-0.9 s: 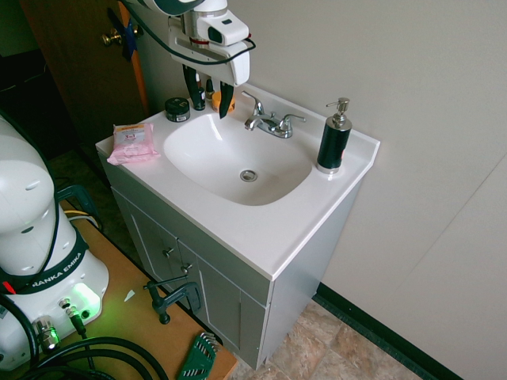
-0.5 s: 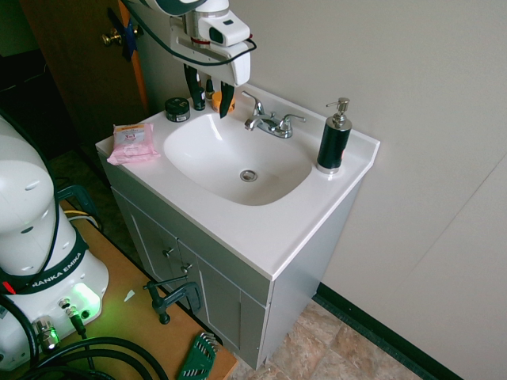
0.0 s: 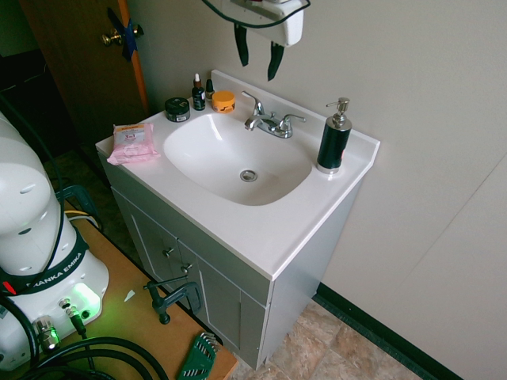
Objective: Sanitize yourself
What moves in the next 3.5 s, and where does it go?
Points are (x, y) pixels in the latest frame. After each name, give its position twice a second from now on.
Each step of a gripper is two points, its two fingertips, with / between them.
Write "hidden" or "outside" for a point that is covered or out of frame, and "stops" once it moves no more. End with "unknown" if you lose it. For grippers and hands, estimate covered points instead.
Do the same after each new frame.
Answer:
robot gripper: (245, 66)/(269, 81) (294, 66)/(314, 81) (316, 79)/(327, 87) (335, 93)/(338, 94) (341, 99)/(343, 100) (341, 104)/(343, 105) (331, 99)/(333, 100) (305, 89)/(307, 89)

